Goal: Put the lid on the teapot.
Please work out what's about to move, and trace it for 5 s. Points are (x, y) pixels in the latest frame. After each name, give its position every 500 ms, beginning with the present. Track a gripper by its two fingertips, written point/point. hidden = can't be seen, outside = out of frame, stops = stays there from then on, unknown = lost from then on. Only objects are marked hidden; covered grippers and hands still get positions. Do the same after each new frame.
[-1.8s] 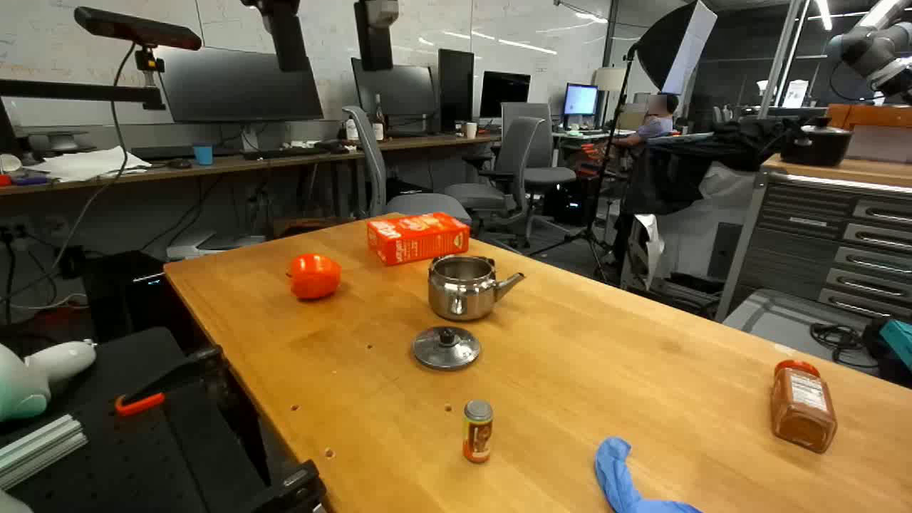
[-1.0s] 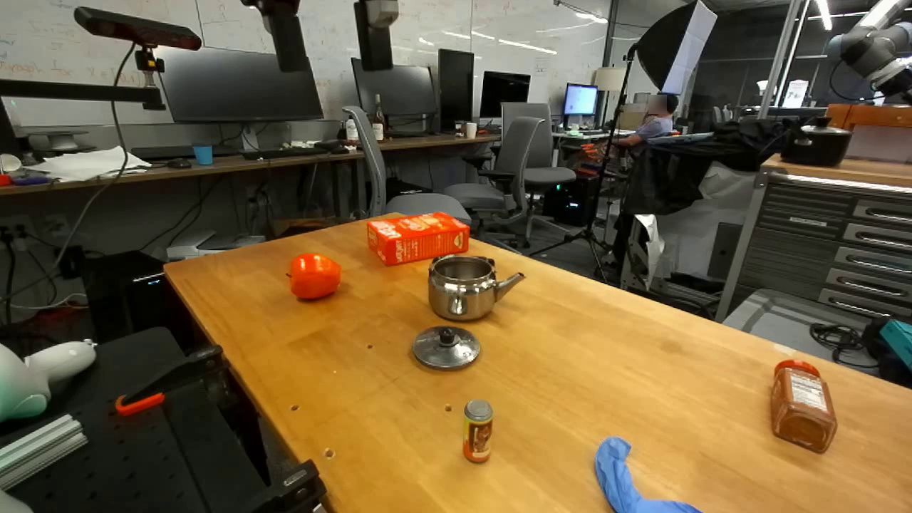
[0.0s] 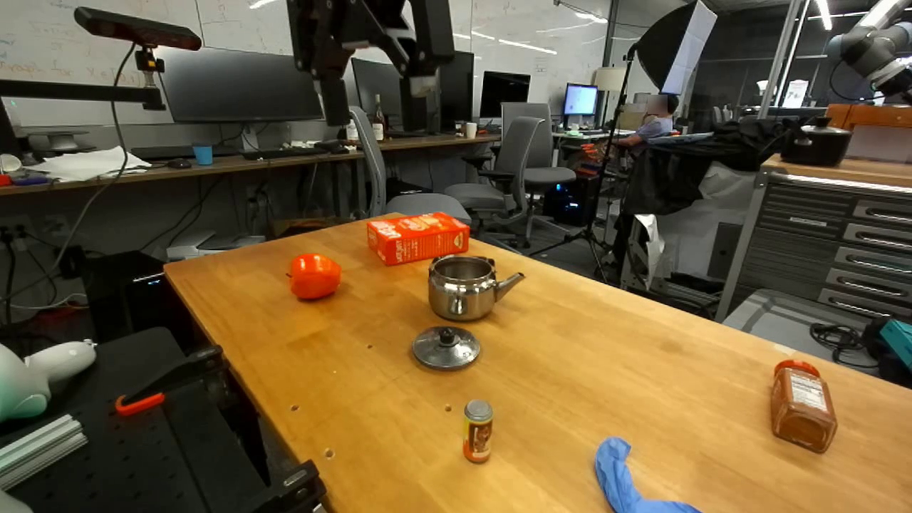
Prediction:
gripper: (416, 129)/(343, 126) (428, 166)/(361, 157) (438, 187)/(375, 176) (452, 205)/(392, 193) (455, 226)/(400, 213) (458, 252)/(406, 237) (462, 278)/(413, 260) (468, 300)/(420, 281) (472, 316)/(425, 294) (473, 328)/(426, 305) (471, 338)/(425, 316)

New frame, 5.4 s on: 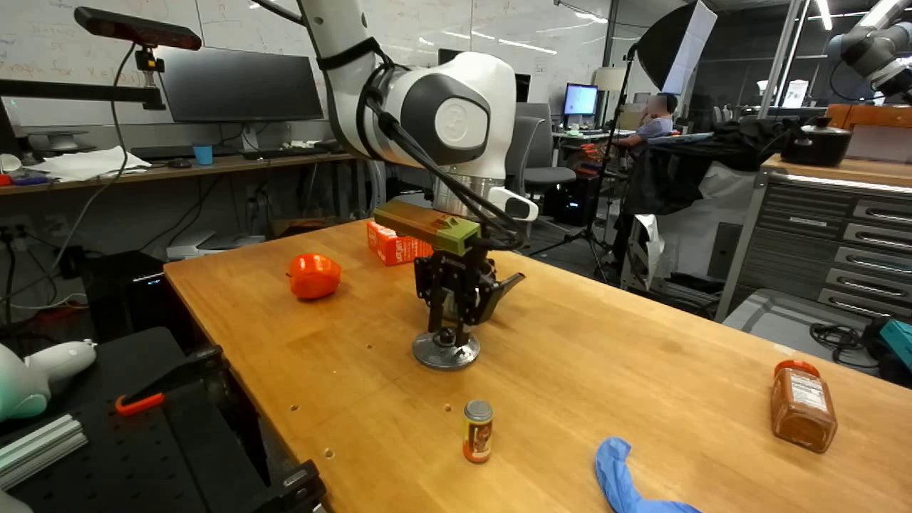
metal teapot lid with black knob: (446, 348) (448, 348) (455, 346) (461, 324) (467, 302) (461, 278) (455, 258) (455, 241) (457, 251) (460, 260) (461, 266)
gripper: (461, 345)/(434, 331) (456, 343)/(442, 336) (461, 340)/(447, 333) (476, 319)/(462, 312) (477, 297)/(462, 291) (471, 274)/(457, 268) (461, 252)/(448, 248) (462, 234)/(450, 231) (467, 242)/(456, 238) (469, 257)/(457, 253) (469, 261)/(458, 256)

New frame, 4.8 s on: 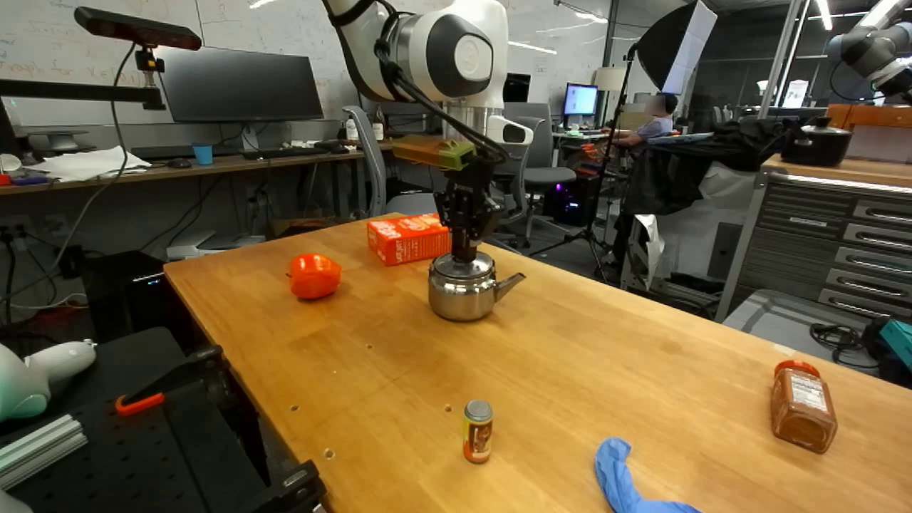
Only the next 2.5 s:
gripper: (469, 259)/(458, 255) (467, 264)/(456, 259) (474, 262)/(452, 253) (482, 228)/(439, 216) (459, 203)/(409, 194) (441, 199)/(386, 188)

